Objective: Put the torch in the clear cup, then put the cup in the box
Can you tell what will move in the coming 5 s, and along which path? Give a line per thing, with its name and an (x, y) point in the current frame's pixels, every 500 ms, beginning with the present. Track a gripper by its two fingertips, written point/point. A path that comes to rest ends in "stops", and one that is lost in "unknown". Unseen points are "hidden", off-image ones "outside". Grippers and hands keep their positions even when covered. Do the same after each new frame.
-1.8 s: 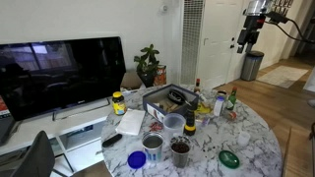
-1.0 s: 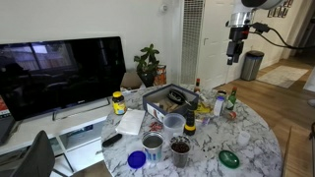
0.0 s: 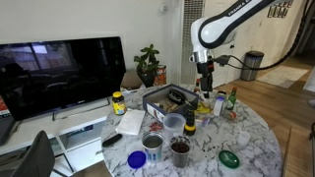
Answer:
black and yellow torch: (190, 123) (190, 123) (190, 123) (190, 123) (190, 123) (190, 119) (199, 102) (187, 95) (182, 103) (177, 112) (173, 119)
gripper: (211, 92)/(207, 98) (199, 92)/(196, 99) (196, 99)/(193, 105) (194, 103)/(192, 110) (192, 107)/(191, 112) (192, 105)/(191, 109) (200, 87)/(199, 92) (188, 77)/(188, 83) (178, 85)/(177, 91) (173, 91)/(173, 96) (174, 103)/(174, 108)

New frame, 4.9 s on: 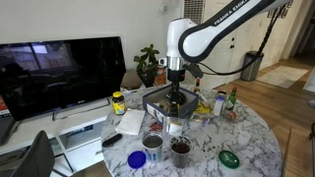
black and yellow torch: (174, 118) (172, 122) (170, 125) (171, 128) (170, 129) (170, 129) (177, 125) (184, 120) (190, 116) stops
clear plastic cup with white label: (174, 125) (172, 129) (169, 132) (170, 134) (168, 133) (170, 132) (177, 128) (184, 124) (190, 120) stops
gripper: (175, 101)/(174, 107) (172, 105)/(172, 111) (172, 109)/(172, 114) (173, 113)/(173, 118) (172, 115)/(172, 120) (172, 117)/(172, 123) (180, 111)/(181, 118) (190, 106)/(191, 113) (188, 97)/(188, 107) (193, 86)/(191, 93) (201, 92)/(198, 98)

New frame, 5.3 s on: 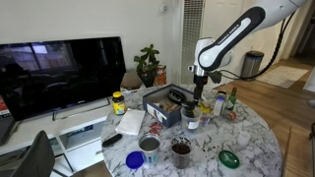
black and yellow torch: (190, 115) (190, 115) (190, 115) (191, 110) (192, 95) (186, 74) (179, 79) (177, 88) (175, 95) (175, 98) (175, 98)
clear plastic cup with white label: (190, 120) (190, 120) (190, 120) (192, 116) (193, 104) (186, 85) (178, 89) (176, 96) (175, 102) stops
gripper: (199, 98)/(197, 104) (196, 106)/(194, 111) (194, 111)/(193, 112) (194, 109)/(193, 109) (198, 94)/(198, 94) (191, 76)/(191, 76) (184, 80)/(184, 80) (182, 90)/(182, 90) (181, 100)/(181, 100) (183, 100)/(179, 100) (190, 87)/(181, 89)

